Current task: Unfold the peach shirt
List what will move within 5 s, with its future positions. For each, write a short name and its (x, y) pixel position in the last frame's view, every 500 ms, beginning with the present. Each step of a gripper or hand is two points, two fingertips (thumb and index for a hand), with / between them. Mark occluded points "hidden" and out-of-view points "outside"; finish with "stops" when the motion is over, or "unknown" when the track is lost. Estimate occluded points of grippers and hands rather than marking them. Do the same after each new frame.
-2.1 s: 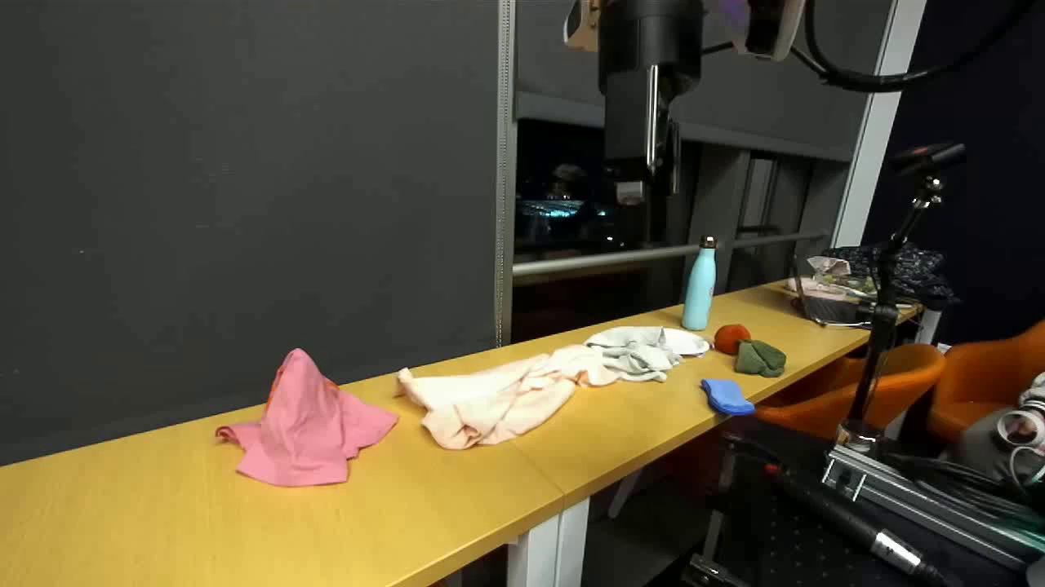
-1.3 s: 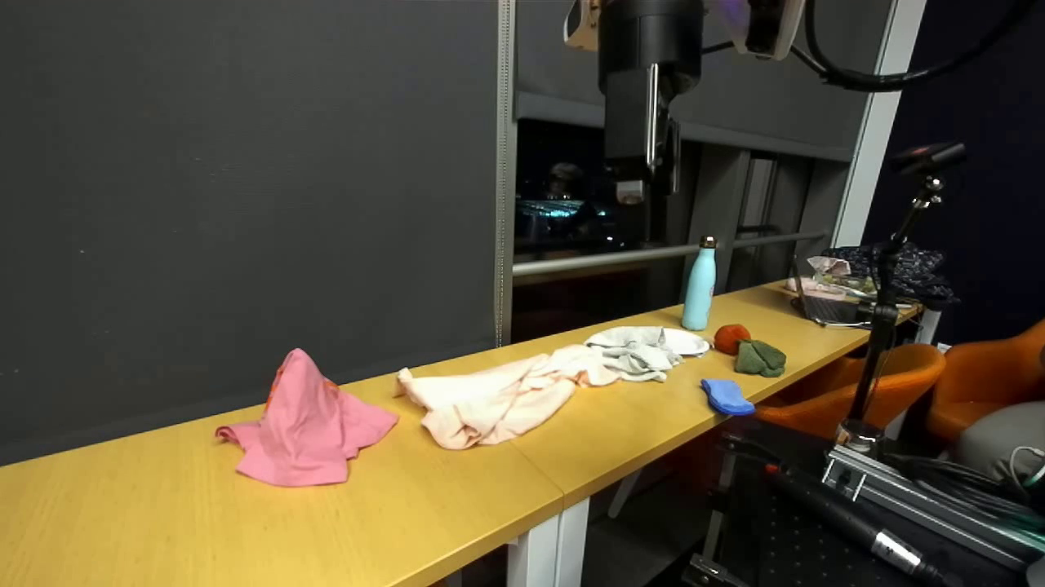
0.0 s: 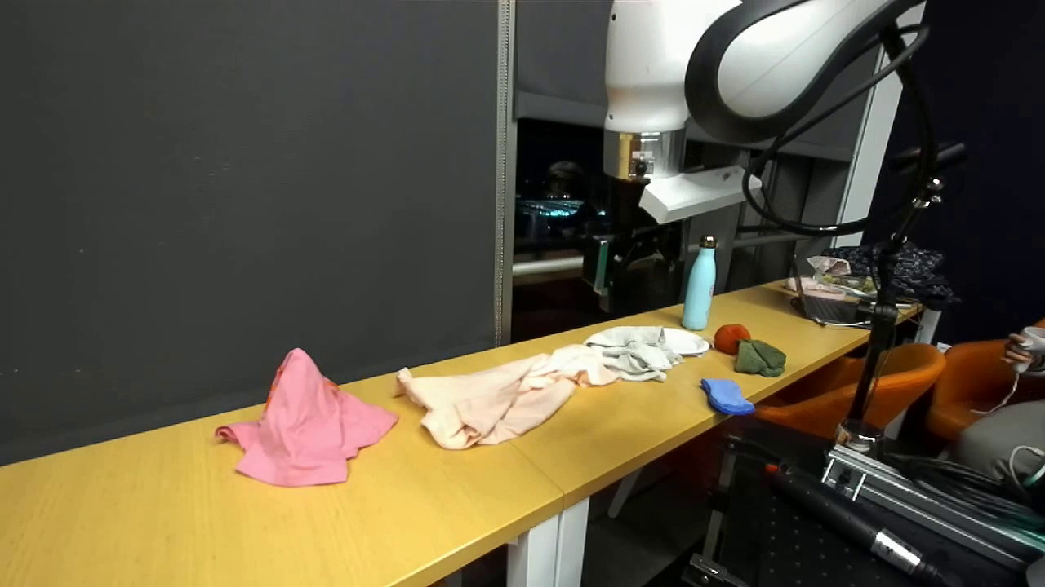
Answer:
operator's hand: (1016, 336)/(1006, 354) (1011, 359)/(1003, 377) (1014, 366)/(1007, 386) (1014, 373)/(1008, 393) (1012, 377)/(1007, 397) (1011, 379)/(1007, 399) (1011, 379)/(1007, 399) (1012, 372)/(1009, 392) (1017, 353)/(1014, 374) (1026, 337)/(1022, 356) (1035, 334)/(1032, 352)
gripper: (657, 288)/(608, 306) (624, 309)/(576, 318) (572, 339)/(524, 345) (549, 363)/(500, 369) (538, 383)/(490, 388) (533, 391)/(486, 396) (525, 397)/(494, 401) (510, 401)/(507, 401) (504, 383)/(504, 383) (511, 337)/(511, 337) (532, 309)/(531, 309)

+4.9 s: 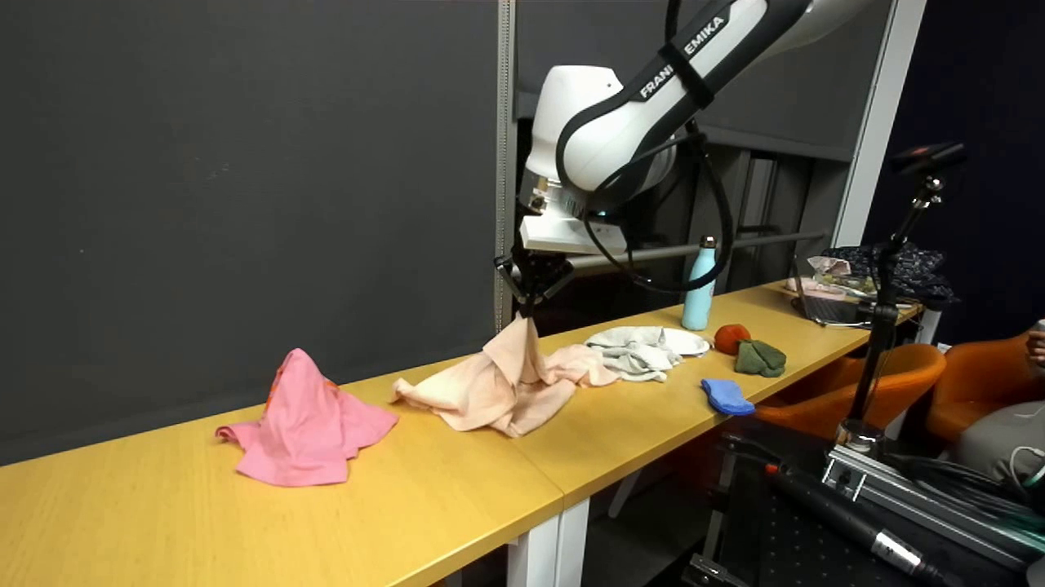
peach shirt: (508, 383) (519, 397) (524, 420) (524, 437) (532, 463) (537, 475) (539, 484) (603, 460) (654, 419) (657, 405) (646, 396)
small blue cloth: (727, 396) (727, 396) (727, 396) (727, 396) (727, 396) (727, 396) (727, 396) (727, 396) (727, 396) (720, 392) (705, 383)
operator's hand: (1034, 333)/(1030, 351) (1040, 339)/(1035, 355) (1042, 345)/(1037, 360) outside outside (1038, 339)/(1035, 354) (1006, 342)/(1001, 359) (969, 345)/(967, 362) (947, 345)/(947, 362) (952, 356)/(956, 375) (972, 372)/(976, 393)
gripper: (526, 313)/(526, 313) (549, 319)/(548, 319) (583, 360)/(583, 360) (599, 385)/(599, 385) (582, 381)/(581, 381) (548, 276)/(547, 276) (556, 279)/(556, 279) (580, 291)/(580, 291) (604, 274)/(604, 274) (591, 270)/(591, 270) (538, 270)/(537, 271)

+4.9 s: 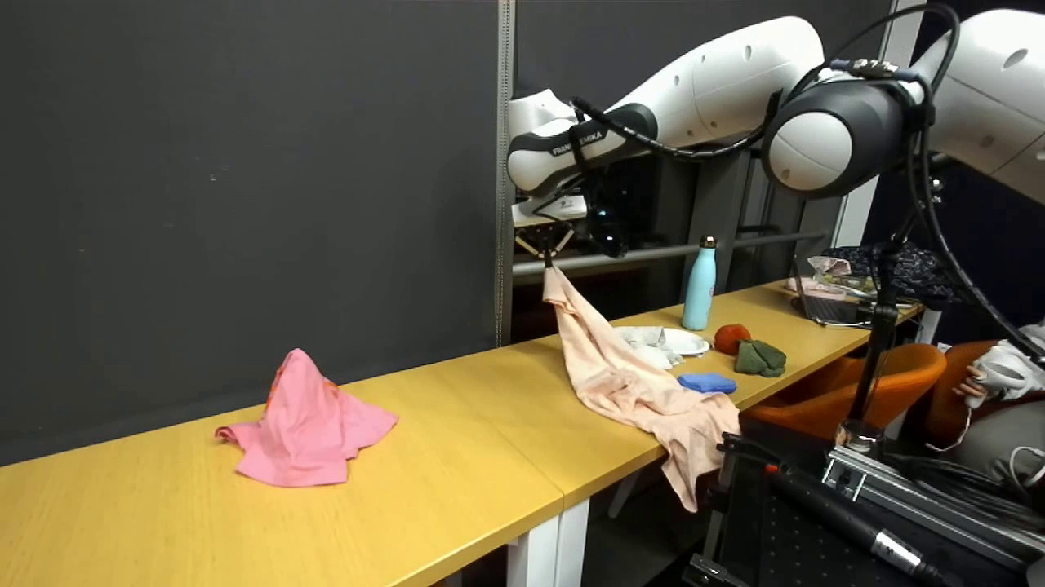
operator's hand: (967, 380)/(972, 401) (986, 351)/(989, 369) (1007, 334)/(1009, 351) (1016, 331)/(1021, 347) (1016, 330)/(1021, 346) (1005, 341)/(1010, 358) (993, 347)/(995, 366) (985, 349)/(986, 369) (981, 355)/(980, 375) (982, 362)/(980, 382) (987, 367)/(984, 386)
gripper: (552, 262)/(551, 262) (529, 286)/(513, 288) (548, 252)/(510, 261) (558, 252)/(516, 261) (596, 269)/(554, 282) (661, 302)/(619, 321) (723, 371)/(678, 393) (771, 403)/(724, 421) (744, 379)/(697, 392) (724, 380)/(677, 389) (708, 393)/(661, 399)

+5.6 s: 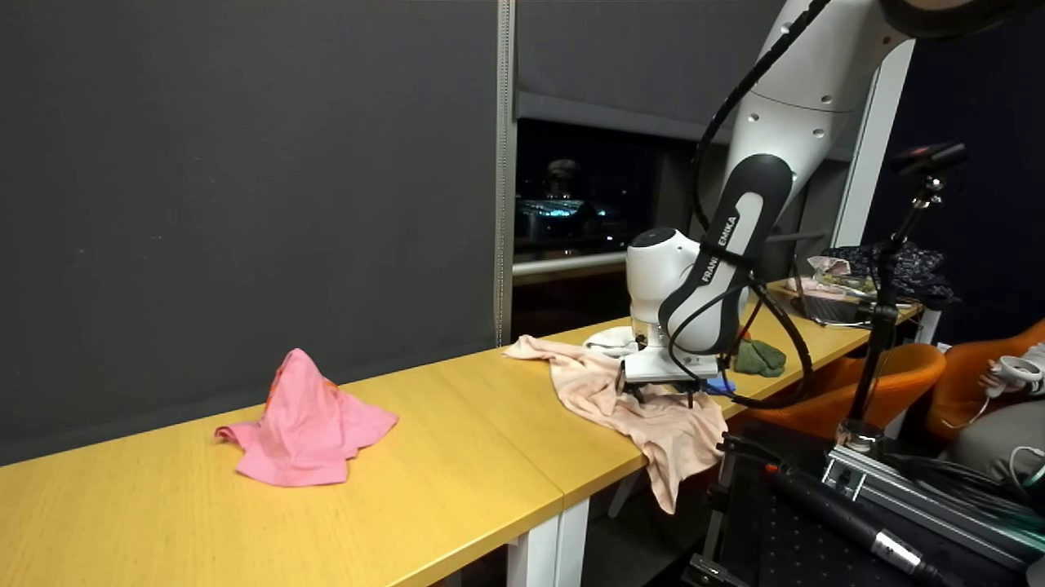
peach shirt: (633, 408) (598, 406) (565, 408) (550, 410) stops
operator's hand: (993, 372)/(990, 391) (1003, 380)/(999, 401) (1012, 385)/(1008, 405) (1022, 383)/(1017, 402) (1030, 379)/(1026, 397) (1015, 370)/(1010, 388) (1004, 372)/(998, 390) (1007, 377)/(1002, 397) stops
gripper: (689, 403)/(642, 405) (649, 398)/(603, 400) (598, 394)/(552, 397) (557, 396)/(510, 399) (545, 410)/(495, 414) (532, 418)/(480, 425) (584, 384)/(538, 393) (590, 374)/(545, 382) (581, 374)/(536, 382) (574, 389)/(528, 399) (567, 398)/(538, 404)

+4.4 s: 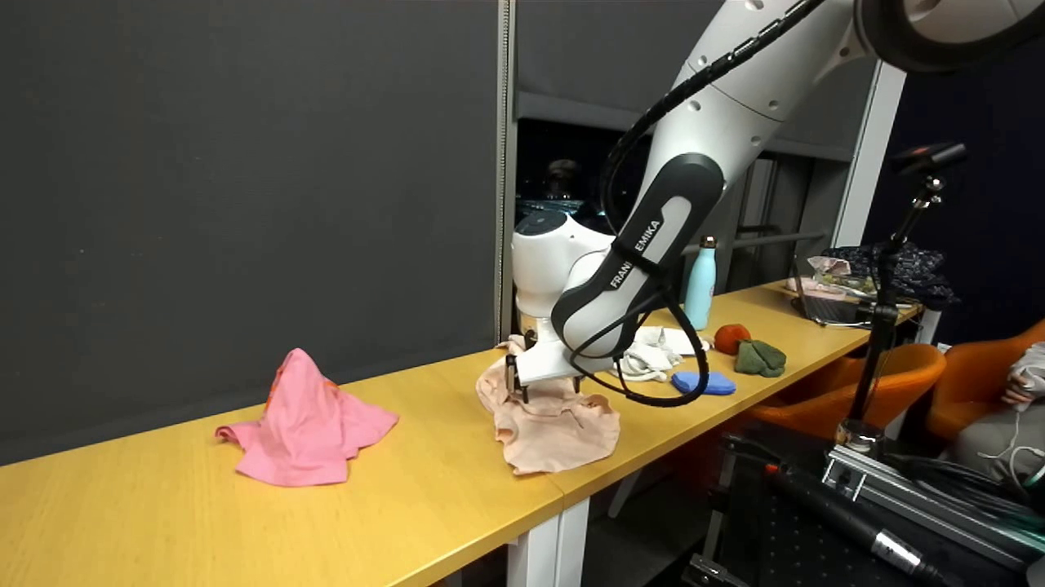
peach shirt: (549, 411) (549, 411) (549, 411) (549, 411) (550, 410) (569, 405) (617, 413) stops
operator's hand: (1014, 378)/(1007, 398) (1014, 378)/(1007, 398) (1014, 375)/(1007, 395) (1013, 366)/(1006, 385) (1007, 351)/(1000, 370) (1000, 334)/(994, 353) (997, 340)/(991, 358) (993, 350)/(988, 369) (989, 360)/(986, 379) (988, 366)/(986, 385) (987, 372)/(986, 391)
gripper: (574, 387)/(528, 396) (570, 396)/(536, 404) (554, 399)/(546, 400) (549, 387)/(548, 387) (567, 374)/(567, 374) (652, 365)/(651, 365) (718, 354)/(711, 356) (729, 358)/(693, 367) (671, 350)/(622, 354) (626, 356)/(580, 357) (621, 376)/(576, 377)

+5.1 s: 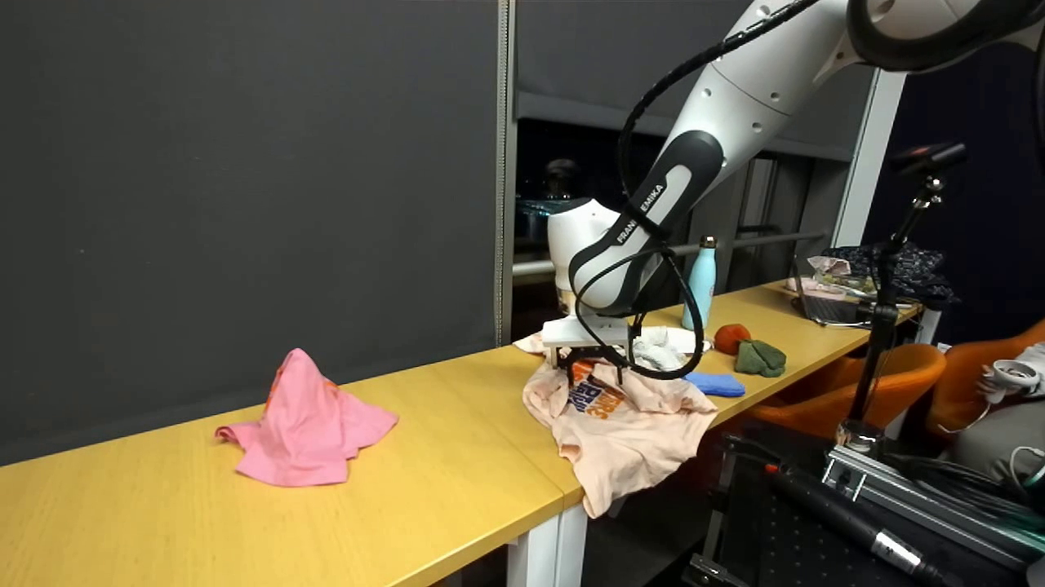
peach shirt: (617, 417) (617, 417) (617, 417) (617, 417) (617, 417) (619, 419) (619, 418) (615, 417) (603, 413) (592, 411) (589, 410)
operator's hand: (986, 373)/(986, 393) (990, 377)/(989, 396) (996, 382)/(993, 400) (995, 380)/(991, 398) (999, 375)/(996, 393) (1001, 372)/(998, 390) (1003, 375)/(999, 393) (1006, 381)/(999, 399) (1007, 386)/(998, 404) (1006, 379)/(999, 397) (1007, 364)/(1001, 382)
gripper: (619, 379)/(575, 380) (604, 378)/(560, 378) (581, 375)/(538, 376) (559, 366)/(516, 367) (565, 373)/(526, 375) (568, 380)/(552, 382) (556, 369)/(552, 369) (530, 344)/(526, 345) (508, 340)/(504, 340) (509, 333)/(492, 336) (506, 303)/(466, 306)

